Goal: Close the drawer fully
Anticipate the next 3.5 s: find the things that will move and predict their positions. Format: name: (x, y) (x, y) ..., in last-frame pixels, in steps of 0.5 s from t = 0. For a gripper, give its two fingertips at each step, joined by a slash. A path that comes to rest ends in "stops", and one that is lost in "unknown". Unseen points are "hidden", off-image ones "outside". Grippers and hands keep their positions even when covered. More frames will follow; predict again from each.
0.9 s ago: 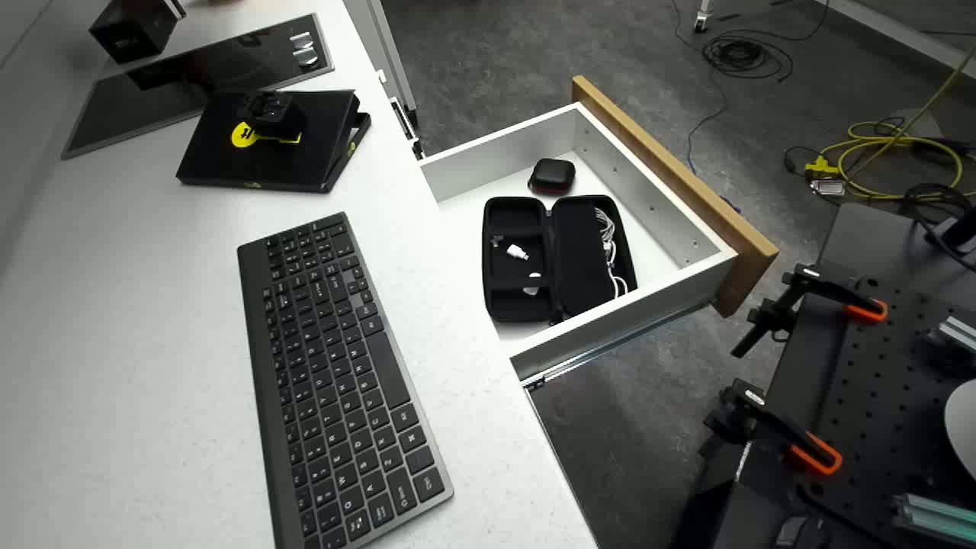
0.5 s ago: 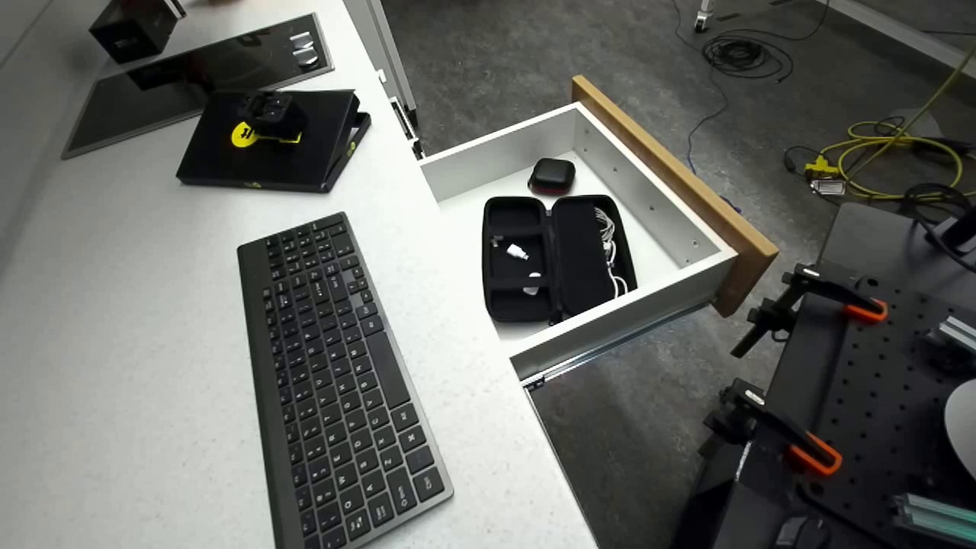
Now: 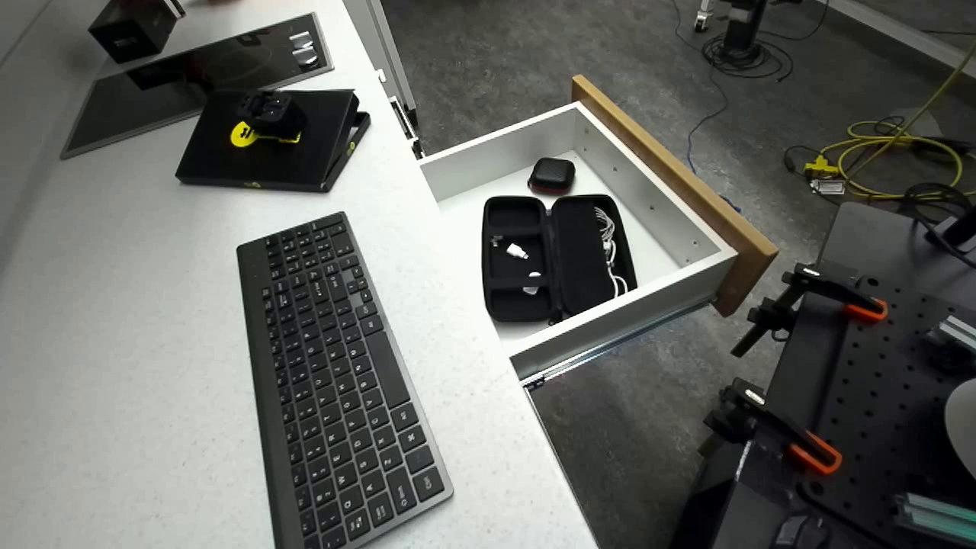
white drawer with wooden front: (583, 235) (583, 235) (583, 235) (583, 235) (563, 242) (529, 255) (444, 287) hidden
robot gripper: (737, 59)/(793, 3) (728, 81)/(784, 45) (710, 94)/(772, 62) (692, 107)/(759, 77) (653, 155)/(719, 129) (604, 194)/(665, 171) (518, 229)/(575, 204) (478, 257)/(532, 229)

